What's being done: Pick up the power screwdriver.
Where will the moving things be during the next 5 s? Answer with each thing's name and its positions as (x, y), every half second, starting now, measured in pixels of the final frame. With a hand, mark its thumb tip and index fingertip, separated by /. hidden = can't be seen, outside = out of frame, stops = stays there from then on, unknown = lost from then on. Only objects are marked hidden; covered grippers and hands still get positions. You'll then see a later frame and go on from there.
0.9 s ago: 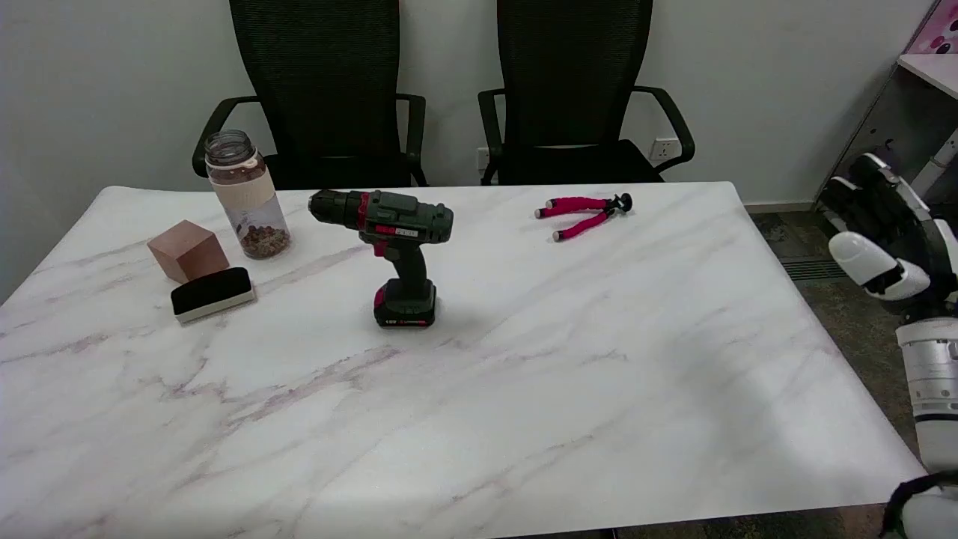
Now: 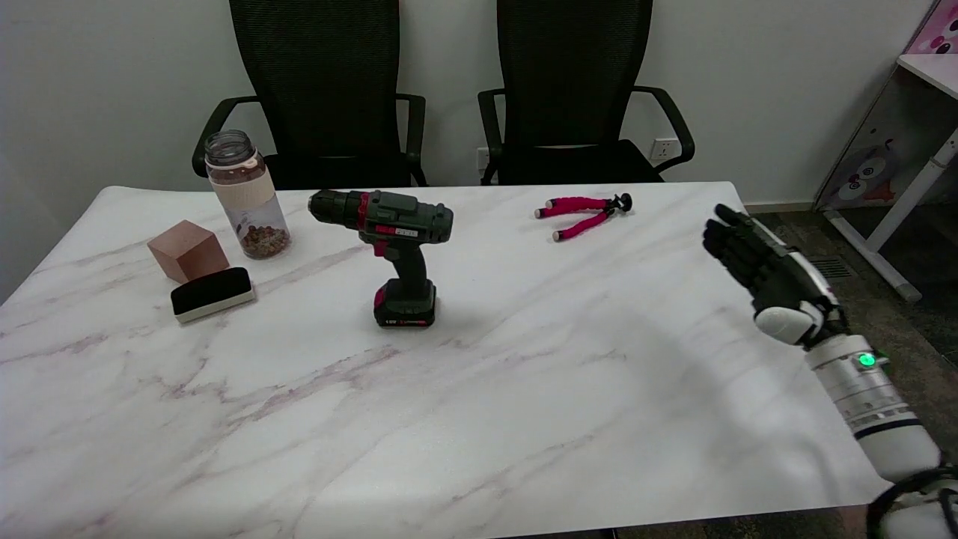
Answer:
five-fingered robot hand: (757, 317)/(718, 208) (645, 307)/(608, 214) (555, 288)/(518, 202) (494, 280)/(460, 200) (454, 275)/(429, 205) (420, 285)/(408, 220) (383, 289)/(390, 240) (367, 290)/(373, 260) (358, 289)/(367, 266) (359, 282)/(370, 267) (361, 274)/(375, 267)

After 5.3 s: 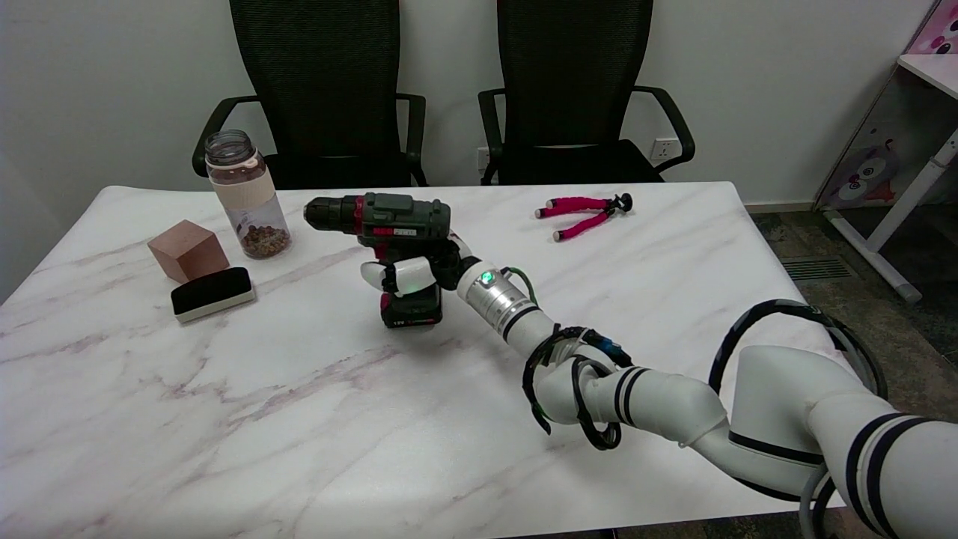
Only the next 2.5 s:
dark green and red power screwdriver: (392, 253) (395, 251) (398, 248) (401, 247) (401, 240) (399, 208)
five-fingered robot hand: (364, 268)/(379, 266) (365, 264)/(382, 263) (366, 261)/(385, 260) (368, 253)/(388, 257) (367, 241)/(388, 248) (362, 210)/(383, 216)

